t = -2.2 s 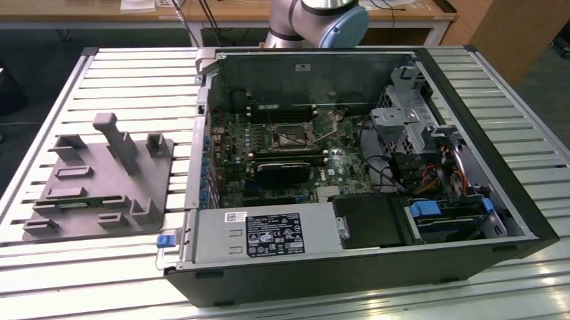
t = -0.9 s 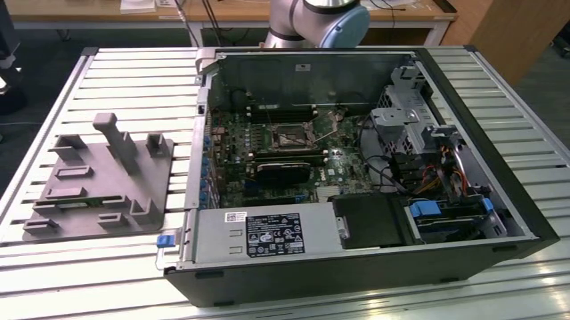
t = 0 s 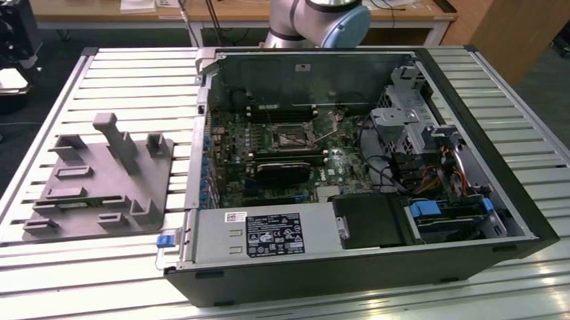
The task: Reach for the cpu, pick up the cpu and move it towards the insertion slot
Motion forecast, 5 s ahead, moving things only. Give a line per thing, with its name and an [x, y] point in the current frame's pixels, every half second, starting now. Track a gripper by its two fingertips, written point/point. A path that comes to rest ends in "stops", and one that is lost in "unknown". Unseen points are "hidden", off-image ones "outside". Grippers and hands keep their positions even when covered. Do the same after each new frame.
silver square CPU: [9, 82] [20, 81] [32, 81] [43, 80] [55, 80] [66, 79] [77, 79] [88, 79] [99, 79] [110, 78] [121, 78]
gripper: [44, 83]/[6, 84] [56, 82]/[18, 84] [66, 82]/[29, 84] [77, 82]/[39, 84] [86, 82]/[49, 83] [96, 81]/[59, 83] [106, 81]/[70, 83] [117, 81]/[81, 82] [127, 81]/[91, 82] [139, 80]/[103, 82] [151, 80]/[116, 82]

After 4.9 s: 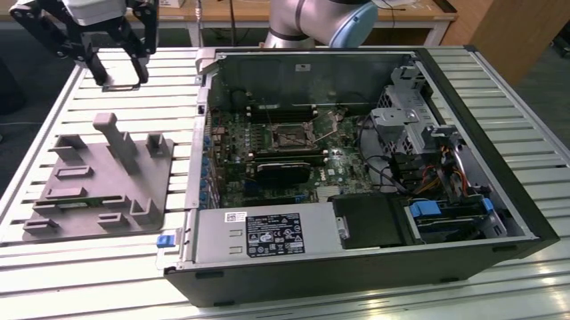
silver square CPU: [119, 78] [130, 78] [142, 77] [152, 77] [163, 77] [177, 76] [192, 75] [206, 75] [221, 74] [236, 74] [253, 73]
gripper: [148, 80]/[113, 82] [160, 80]/[125, 81] [171, 79]/[136, 81] [181, 79]/[146, 81] [190, 79]/[156, 80] [202, 79]/[168, 80] [214, 78]/[181, 80] [228, 78]/[195, 79] [243, 77]/[211, 79] [259, 77]/[227, 78] [275, 76]/[243, 78]

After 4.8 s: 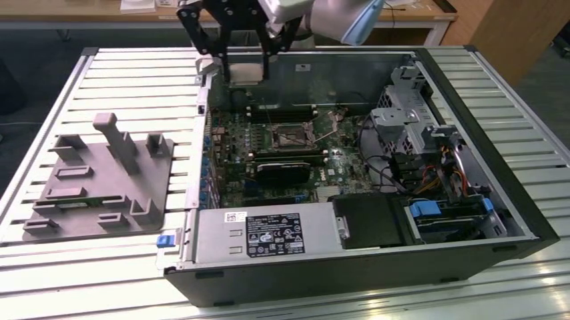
silver square CPU: [246, 74] [263, 73] [279, 75] [290, 77] [297, 79] [298, 78] [299, 76] [300, 74] [302, 73] stops
gripper: [269, 77]/[237, 78] [284, 76]/[253, 78] [302, 78]/[271, 80] [308, 80]/[278, 82] [314, 82]/[286, 83] [315, 81]/[287, 82] [313, 78]/[286, 79] [314, 77]/[288, 78] [318, 76]/[292, 76] stops

